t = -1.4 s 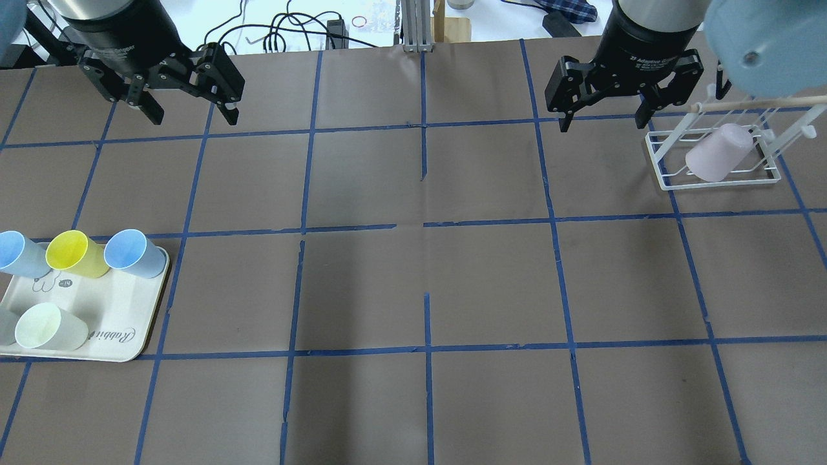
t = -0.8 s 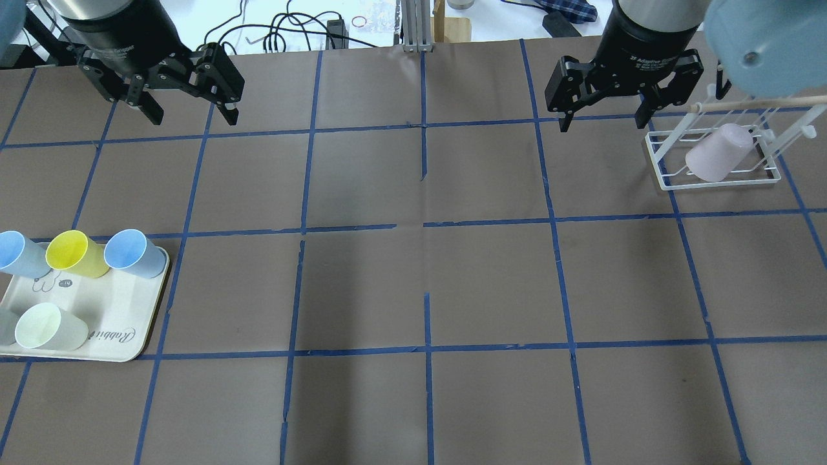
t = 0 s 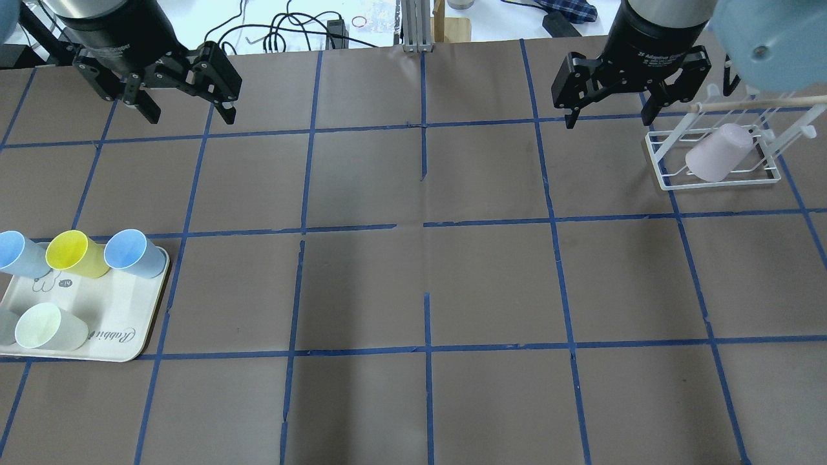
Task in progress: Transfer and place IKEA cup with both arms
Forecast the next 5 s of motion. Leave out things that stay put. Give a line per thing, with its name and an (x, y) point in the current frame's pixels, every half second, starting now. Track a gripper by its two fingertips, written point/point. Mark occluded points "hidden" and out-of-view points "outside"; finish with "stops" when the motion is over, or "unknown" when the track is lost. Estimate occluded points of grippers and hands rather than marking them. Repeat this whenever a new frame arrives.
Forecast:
robot's right gripper: (577, 126)/(649, 122) (596, 120)/(667, 115) (661, 109)/(733, 102) (736, 108)/(806, 98) (752, 115)/(813, 103) (739, 125)/(791, 112) (735, 134)/(786, 124) (726, 139)/(775, 129) (721, 145)/(765, 130) (719, 148)/(760, 131) (716, 151)/(754, 136)

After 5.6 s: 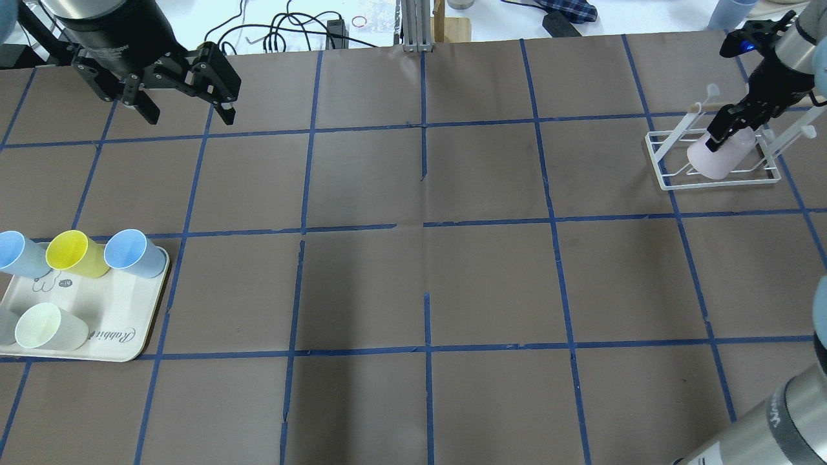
pale pink cup: (721, 150) (730, 143) (728, 139) (701, 140) (674, 142) (593, 124) (498, 93) (421, 61) (391, 72) (371, 79) (363, 78)
robot's left gripper: (160, 119)/(229, 120) (160, 118)/(229, 119) (160, 119)/(230, 119) (160, 118)/(229, 119) (158, 119)/(228, 119) (150, 120)/(218, 117) (119, 134)/(175, 116) (181, 143)/(206, 98) (265, 134)/(265, 70) (317, 133)/(313, 64) (346, 138)/(339, 71)
robot's right gripper: (722, 146)/(752, 134) (729, 138)/(760, 126) (744, 132)/(777, 119) (750, 134)/(785, 122) (689, 132)/(719, 131) (595, 109)/(619, 123) (502, 72)/(521, 104) (429, 38)/(441, 85) (388, 52)/(400, 101) (377, 62)/(390, 110) (370, 57)/(382, 106)

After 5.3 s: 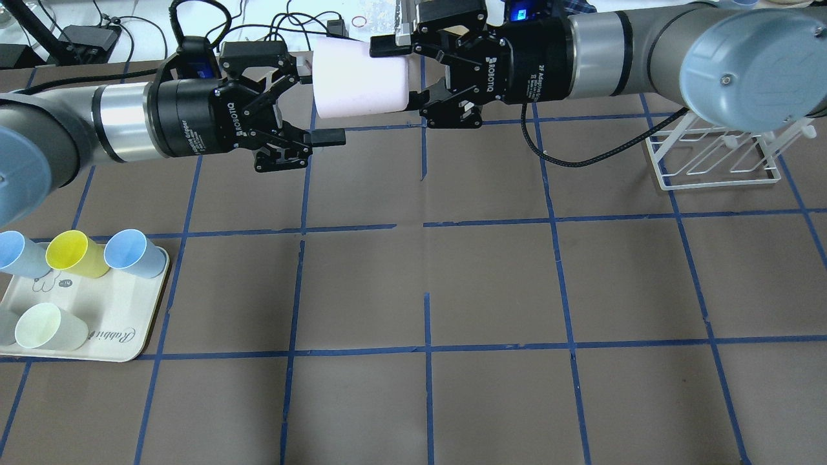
pale pink cup: (359, 78) (356, 77) (353, 76) (320, 112) (257, 157) (186, 223) (121, 289) (106, 304) (103, 310) (105, 313) (108, 315)
robot's left gripper: (351, 131)/(345, 76) (355, 107)/(354, 103) (349, 104)/(348, 101) (314, 134)/(314, 132) (220, 192)/(221, 191) (139, 258)/(141, 258) (102, 286)/(103, 286) (89, 299)/(90, 300) (88, 305)/(89, 305) (92, 308)/(93, 308) (86, 307)/(98, 312)
robot's right gripper: (367, 59)/(379, 108) (366, 60)/(378, 110) (370, 40)/(387, 113) (406, 22)/(432, 99) (484, 114)/(532, 151) (560, 166)/(622, 180) (586, 158)/(655, 160) (586, 131)/(657, 129) (574, 122)/(643, 123) (563, 125)/(632, 129) (560, 126)/(628, 130)

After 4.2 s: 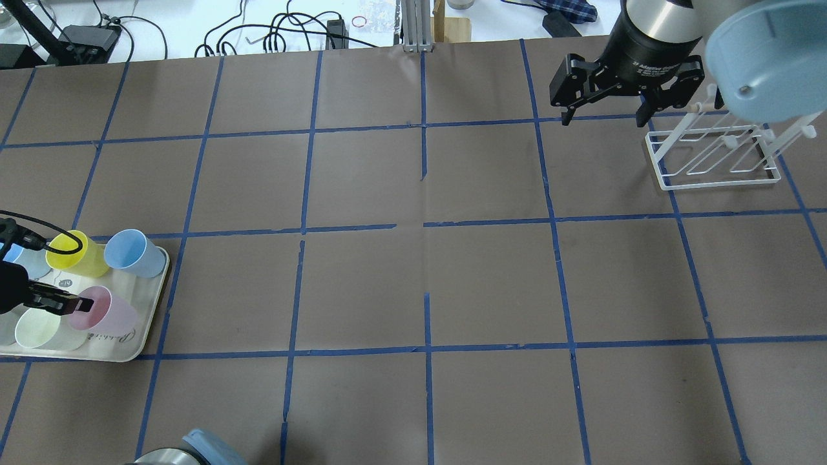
robot's left gripper: (89, 306)/(91, 307) (93, 309)/(94, 309) (76, 302)/(98, 309) (47, 266)/(86, 271) (71, 214)/(122, 211) (133, 192)/(194, 186) (150, 176)/(219, 173) (179, 163)/(248, 164) (171, 153)/(237, 157) stops

